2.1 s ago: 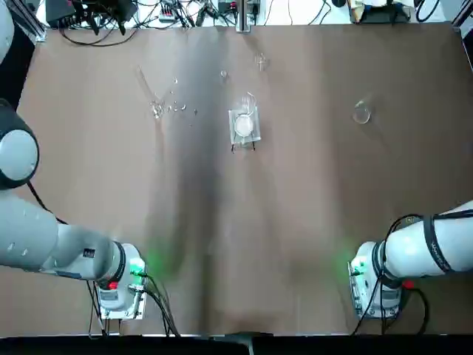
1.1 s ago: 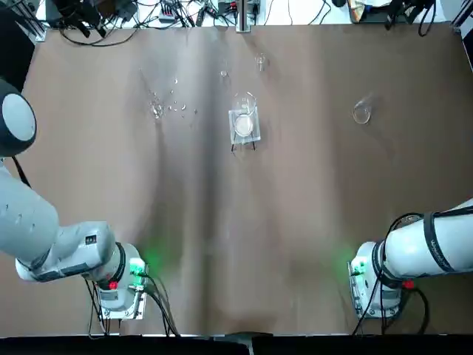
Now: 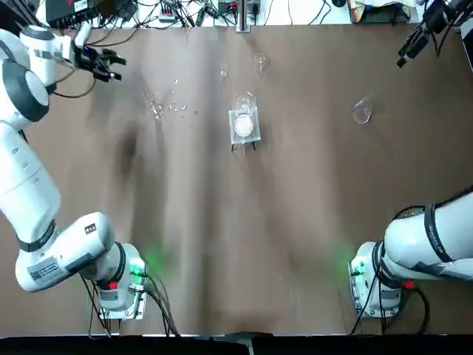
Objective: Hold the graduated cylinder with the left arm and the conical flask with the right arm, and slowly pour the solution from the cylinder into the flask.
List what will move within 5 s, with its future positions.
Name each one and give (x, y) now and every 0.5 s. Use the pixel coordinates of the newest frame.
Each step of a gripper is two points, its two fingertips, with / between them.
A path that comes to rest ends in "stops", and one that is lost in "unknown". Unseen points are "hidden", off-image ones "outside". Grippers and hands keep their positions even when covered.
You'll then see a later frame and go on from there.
clear graduated cylinder: (148, 92) (148, 92) (148, 92) (148, 92) (148, 92) (148, 92) (148, 92) (148, 92) (148, 92) (146, 82) (152, 72)
left gripper: (126, 62)/(120, 78) (145, 70)/(137, 90) (146, 72)/(139, 93) (149, 77)/(142, 98) (152, 78)/(145, 100) (154, 84)/(150, 97) (154, 85)/(152, 95) (154, 86)/(152, 95) (154, 86)/(152, 94) (152, 76)/(150, 84) (159, 65)/(156, 74)
right gripper: (399, 54)/(399, 67) (396, 66)/(402, 83) (389, 79)/(396, 98) (381, 84)/(387, 103) (377, 89)/(381, 107) (371, 89)/(375, 107) (367, 90)/(371, 109) (367, 90)/(370, 109) stops

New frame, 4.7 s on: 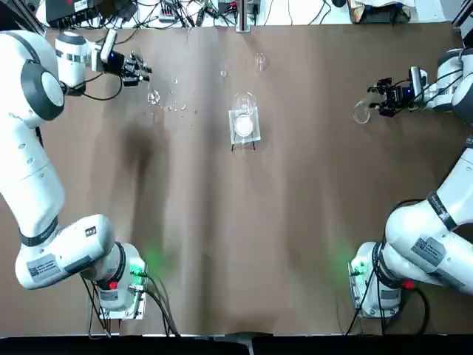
clear graduated cylinder: (145, 77) (158, 67) (171, 58) (183, 56) (193, 59) (203, 63) (209, 68) (212, 74) (213, 78) stops
clear glass conical flask: (366, 109) (366, 109) (366, 109) (366, 108) (366, 107) (367, 106) (370, 99) (376, 85) (382, 72) (388, 61) (393, 50)
left gripper: (152, 70)/(149, 79) (165, 60)/(162, 69) (178, 51)/(175, 59) (190, 50)/(186, 59) (200, 57)/(197, 66) (211, 63)/(207, 72) (215, 68)/(211, 78) (217, 75)/(215, 85) (219, 79)/(216, 89) (219, 81)/(217, 91) (220, 84)/(217, 92)
right gripper: (367, 89)/(370, 106) (367, 90)/(369, 105) (367, 90)/(369, 104) (367, 90)/(369, 103) (368, 89)/(369, 101) (368, 89)/(369, 100) (371, 82)/(372, 93) (376, 69)/(378, 80) (381, 55)/(384, 66) (385, 41)/(388, 52) (389, 27)/(392, 38)

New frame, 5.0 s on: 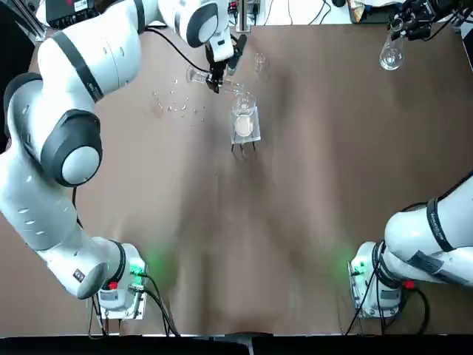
clear graduated cylinder: (215, 81) (215, 80) (215, 80) (215, 80) (214, 80) (214, 79) (212, 79) (213, 79) (213, 80) (212, 77) (208, 73)
clear glass conical flask: (393, 50) (384, 43) (376, 39) (371, 38) (369, 37) (371, 36) (363, 38) (351, 42) (339, 46) (331, 49) (324, 52)
left gripper: (220, 84)/(217, 92) (220, 83)/(217, 92) (219, 83)/(216, 92) (219, 82)/(216, 91) (218, 81)/(215, 90) (218, 81)/(215, 90) (216, 80)/(213, 88) (216, 80)/(213, 89) (217, 81)/(214, 90) (216, 79)/(213, 88) (214, 75)/(212, 84)
right gripper: (389, 27)/(392, 38) (378, 21)/(381, 32) (368, 16)/(371, 27) (362, 16)/(365, 27) (359, 15)/(362, 26) (361, 15)/(364, 26) (352, 17)/(355, 28) (340, 20)/(343, 31) (327, 24)/(329, 35) (318, 26)/(321, 38) (310, 30)/(312, 41)

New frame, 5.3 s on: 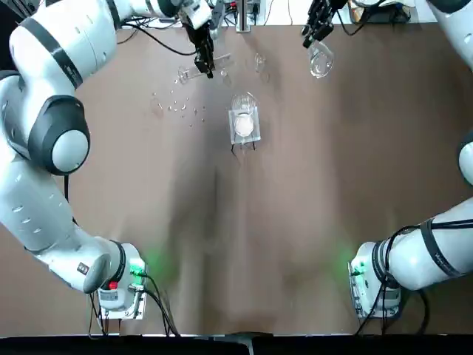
clear graduated cylinder: (205, 67) (196, 61) (177, 65) (167, 73) (157, 80) (151, 85) (147, 87) stops
clear glass conical flask: (318, 56) (307, 63) (297, 70) (288, 78) (279, 85) (274, 88) (271, 89) stops
left gripper: (213, 68)/(211, 78) (206, 59)/(202, 68) (190, 57)/(186, 65) (178, 66)/(174, 74) (165, 75)/(162, 84) (158, 80)/(155, 89) (154, 82)/(151, 91) (144, 77)/(141, 88) (129, 64)/(124, 82) (114, 51)/(108, 75) (120, 44)/(117, 64)
right gripper: (303, 35)/(305, 47) (290, 43)/(292, 55) (279, 52)/(281, 65) (272, 63)/(273, 76) (265, 73)/(266, 86) (260, 79)/(261, 91) (257, 80)/(258, 92) (255, 82)/(256, 93) stops

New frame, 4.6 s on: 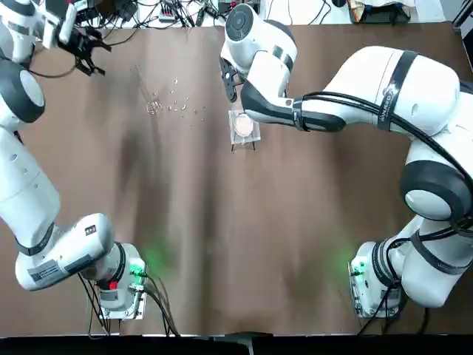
clear glass conical flask: (268, 89) (268, 88) (268, 86) (269, 84) (270, 83) (270, 81) stops
left gripper: (111, 49)/(104, 73) (122, 43)/(120, 61) (132, 38)/(132, 50) (132, 36)/(122, 44) (132, 35)/(112, 38) (130, 34)/(102, 34) (125, 34)/(98, 34) (127, 30)/(100, 31) (127, 27)/(100, 27) stops

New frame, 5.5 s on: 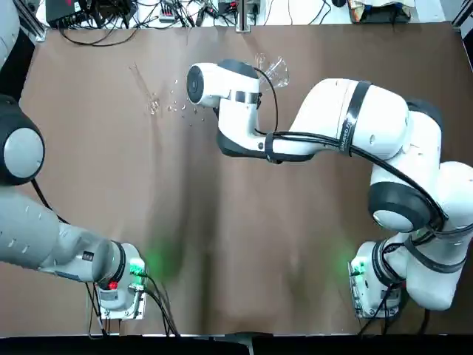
clear glass conical flask: (271, 78) (271, 78) (270, 79) (270, 79) (270, 78) (270, 76) (272, 72) (290, 49) (328, 30) (350, 41) (360, 55)
right gripper: (256, 85)/(259, 95) (256, 86)/(259, 96) (256, 86)/(259, 96) (256, 86)/(259, 97) (256, 82)/(258, 93) (256, 77)/(258, 88) (257, 69)/(259, 80) (274, 40)/(275, 52) (316, 13)/(317, 24) (344, 20)/(346, 30) (359, 33)/(361, 44)

